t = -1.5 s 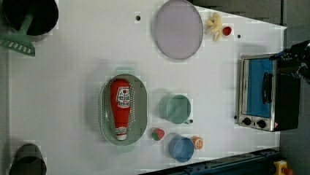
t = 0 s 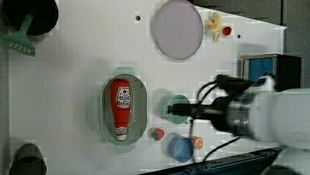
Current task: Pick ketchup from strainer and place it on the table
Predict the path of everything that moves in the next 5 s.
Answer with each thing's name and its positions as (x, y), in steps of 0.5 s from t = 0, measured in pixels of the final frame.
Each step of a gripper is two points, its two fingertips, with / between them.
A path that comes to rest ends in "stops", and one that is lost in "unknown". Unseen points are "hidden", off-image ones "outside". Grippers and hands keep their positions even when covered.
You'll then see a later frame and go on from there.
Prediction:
red ketchup bottle: (121, 107) (121, 107) (121, 107) (120, 106) (118, 103) (120, 104) (133, 105) (170, 87) (226, 68) (240, 70) (233, 82)
black robot gripper: (168, 109)/(194, 111) (134, 113)/(155, 116) (119, 113)/(137, 115) (114, 108)/(132, 110) (110, 102)/(128, 104) (112, 102)/(126, 103) (125, 102)/(139, 104) (160, 84)/(178, 86) (219, 61)/(233, 63) (235, 63)/(246, 65) (229, 75)/(239, 77)

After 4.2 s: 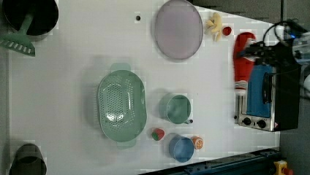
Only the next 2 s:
red ketchup bottle: (244, 61) (238, 74) (227, 83) (208, 88) (198, 91)
black robot gripper: (238, 54)/(250, 56) (233, 67)/(244, 69) (223, 77)/(233, 79) (206, 82)/(215, 84) (197, 85)/(206, 87)

